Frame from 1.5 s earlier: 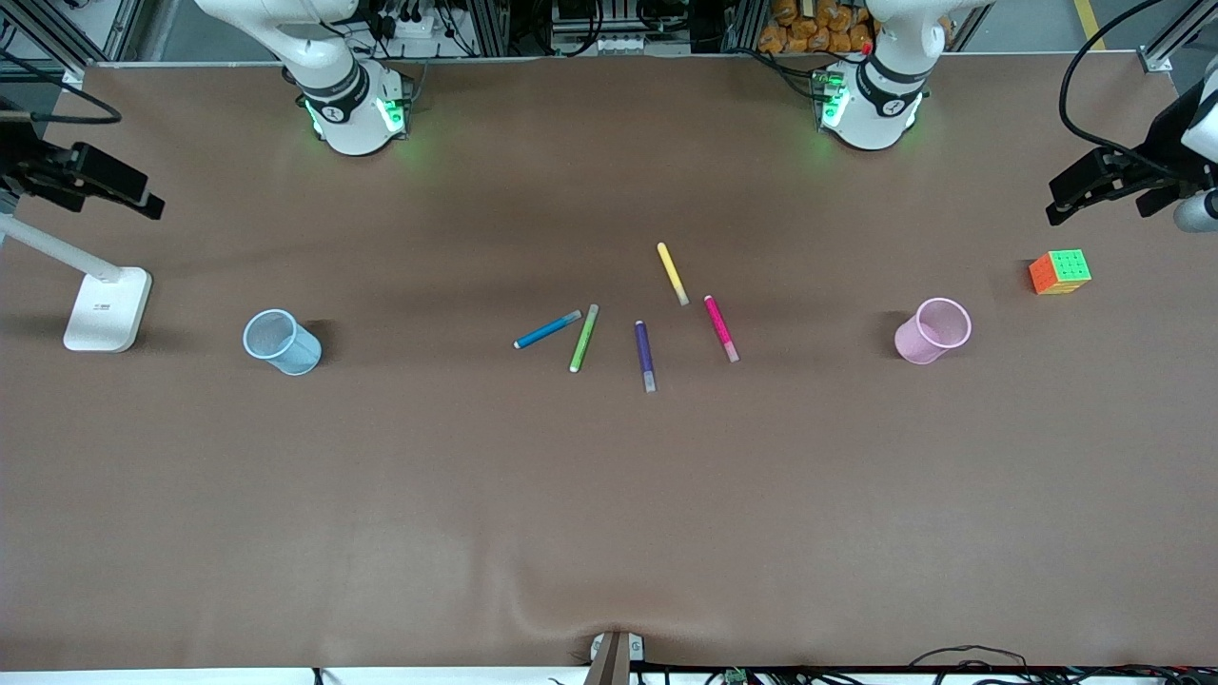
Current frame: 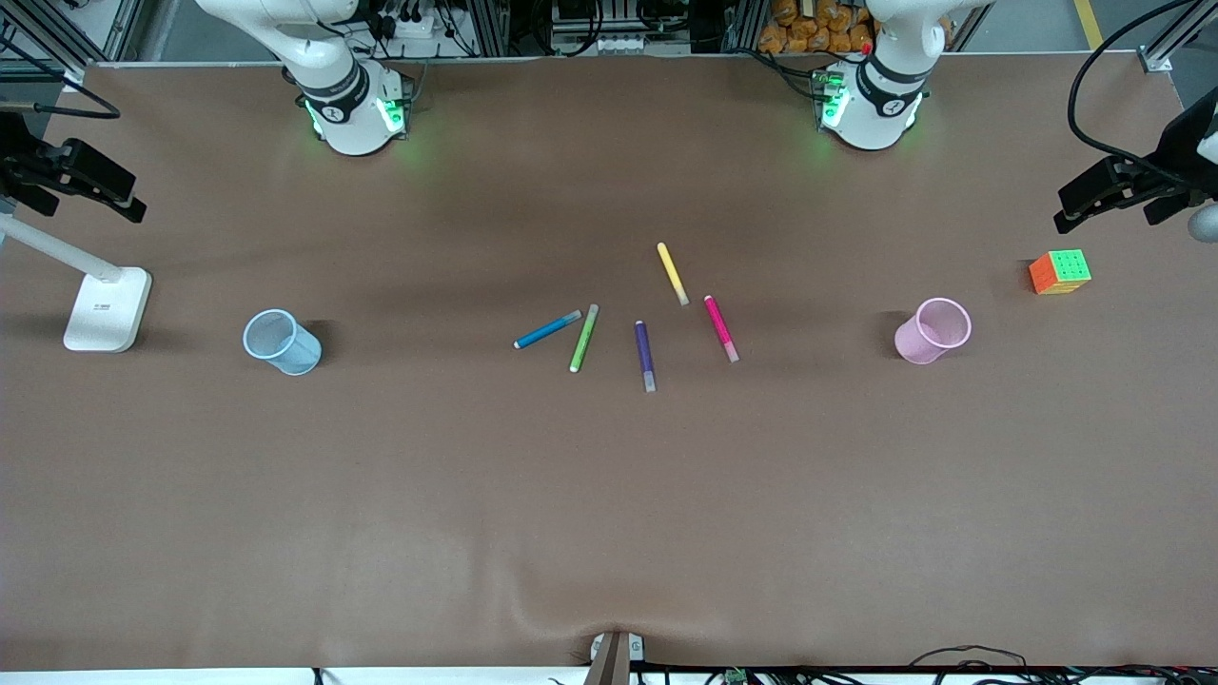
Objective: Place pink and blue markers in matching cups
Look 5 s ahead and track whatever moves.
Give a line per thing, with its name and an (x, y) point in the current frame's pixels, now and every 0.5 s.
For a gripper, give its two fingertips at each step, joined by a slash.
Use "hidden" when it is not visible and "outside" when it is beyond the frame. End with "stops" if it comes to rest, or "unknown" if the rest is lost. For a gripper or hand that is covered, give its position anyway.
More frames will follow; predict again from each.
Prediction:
pink marker: (721, 327) (721, 327) (721, 327) (721, 327) (721, 327) (721, 327) (721, 327) (721, 327) (721, 327) (716, 331) (762, 346)
robot's left gripper: (1062, 234)/(1145, 225) (1053, 238)/(1135, 230) (982, 264)/(1058, 263) (909, 282)/(975, 287) (810, 294)/(870, 292) (759, 319)/(812, 312) (719, 334)/(769, 324) (711, 343)/(750, 333) (712, 347)/(737, 339) (717, 346)/(725, 342) (768, 366)/(776, 360)
robot's right gripper: (60, 210)/(140, 216) (61, 209)/(142, 214) (61, 209)/(143, 212) (63, 207)/(144, 210) (63, 209)/(144, 212) (77, 223)/(155, 226) (88, 235)/(165, 238) (90, 238)/(167, 241) (130, 265)/(198, 269) (128, 266)/(196, 270) (136, 250)/(203, 255)

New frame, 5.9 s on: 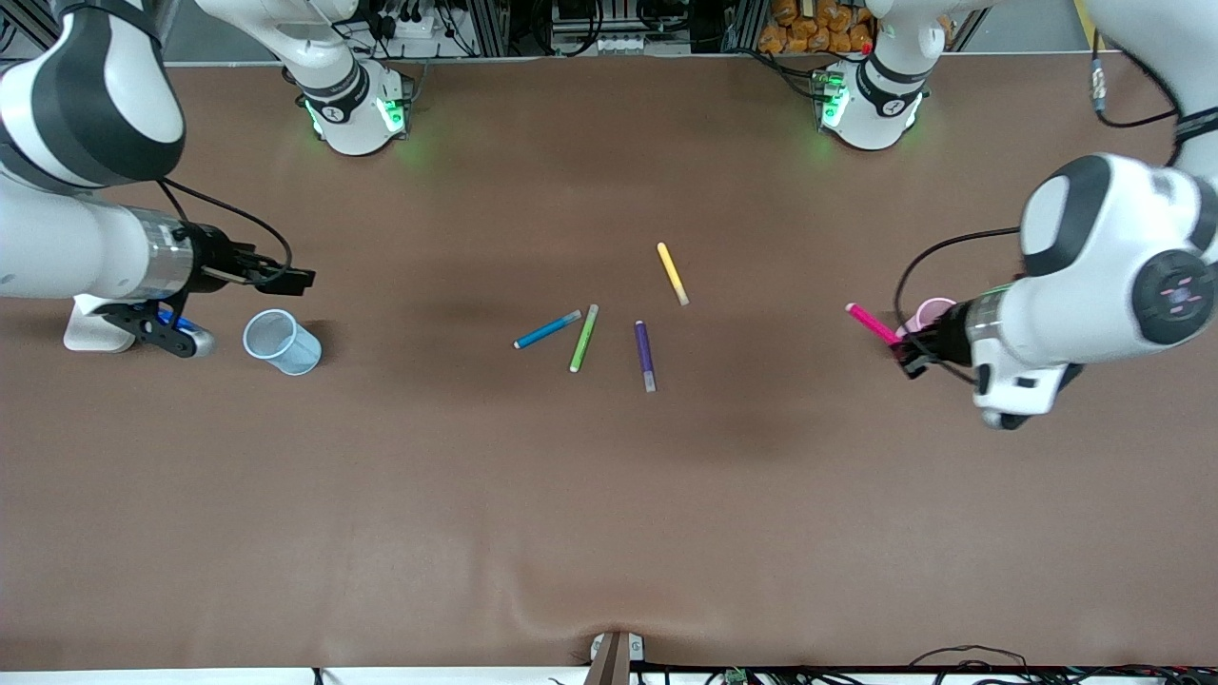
pink marker: (883, 331) (952, 323) (1020, 314) (1033, 320) (1018, 326) (992, 327) (974, 329) (960, 331) (946, 332) stops
robot's left gripper: (899, 352)/(908, 345) (986, 339)/(994, 332) (1040, 334)/(1049, 326) (1060, 340)/(1069, 332) (1041, 343)/(1049, 335) (1006, 344)/(1014, 337) (989, 341)/(996, 334) (976, 339)/(982, 332) (947, 349)/(965, 327) (951, 371)/(985, 327) (956, 376)/(985, 326)
robot's right gripper: (255, 253)/(311, 277) (312, 247)/(366, 277) (432, 236)/(476, 275) (480, 265)/(514, 308) (515, 289)/(543, 331) (536, 290)/(563, 330) (546, 302)/(564, 330) (557, 307)/(572, 330) (561, 307)/(574, 326) (565, 311)/(573, 323) (566, 316)/(570, 323)

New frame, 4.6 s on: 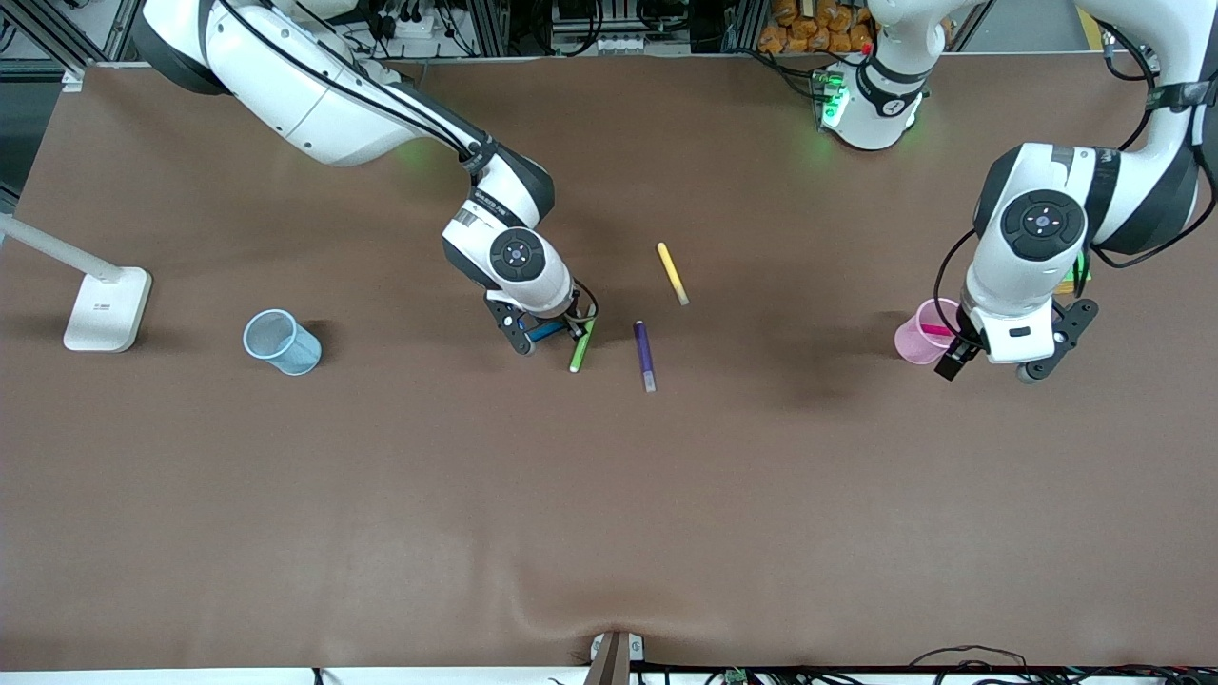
blue marker: (546, 329) (546, 333) (535, 326) hidden (445, 318) (393, 316) (338, 316) (297, 316) (280, 312) stops
robot's left gripper: (951, 372)/(985, 328) (956, 376)/(984, 326) (954, 369)/(987, 317) (976, 325)/(1031, 282) (997, 297)/(1067, 266) (1020, 287)/(1102, 273) (1043, 263)/(1126, 254) (1036, 214)/(1119, 205) (1062, 216)/(1145, 204) (1072, 218)/(1155, 205) (1086, 223)/(1167, 208)
robot's right gripper: (565, 312)/(573, 323) (565, 316)/(569, 323) (551, 316)/(556, 323) (516, 299)/(521, 307) (456, 297)/(462, 305) (396, 296)/(403, 303) (330, 295)/(337, 302) (302, 292)/(309, 298) (284, 286)/(291, 291) (273, 285)/(279, 291) (272, 291)/(278, 296)

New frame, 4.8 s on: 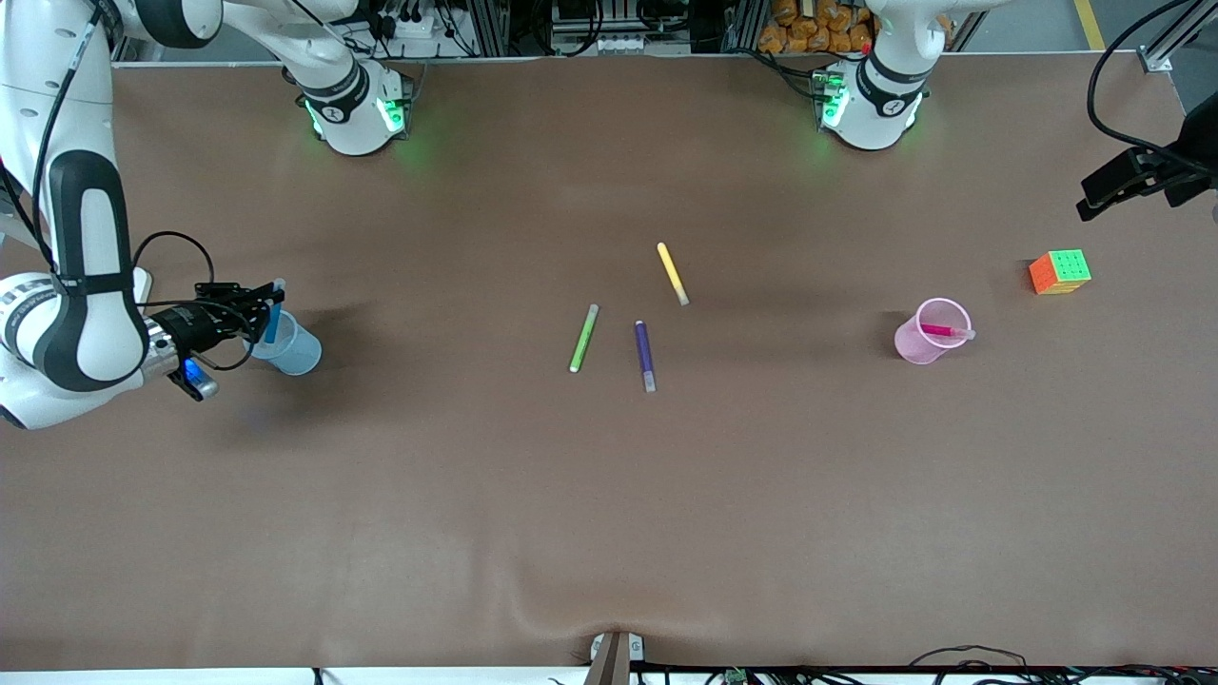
robot's right gripper: (275, 287)/(281, 292) (274, 297)/(280, 302) (261, 297)/(286, 317) (234, 300)/(272, 326) (199, 318)/(243, 342) (154, 321)/(207, 339) (117, 292)/(175, 305) (57, 223)/(125, 231) (47, 218)/(121, 229) (49, 205)/(120, 216) (59, 200)/(136, 211)

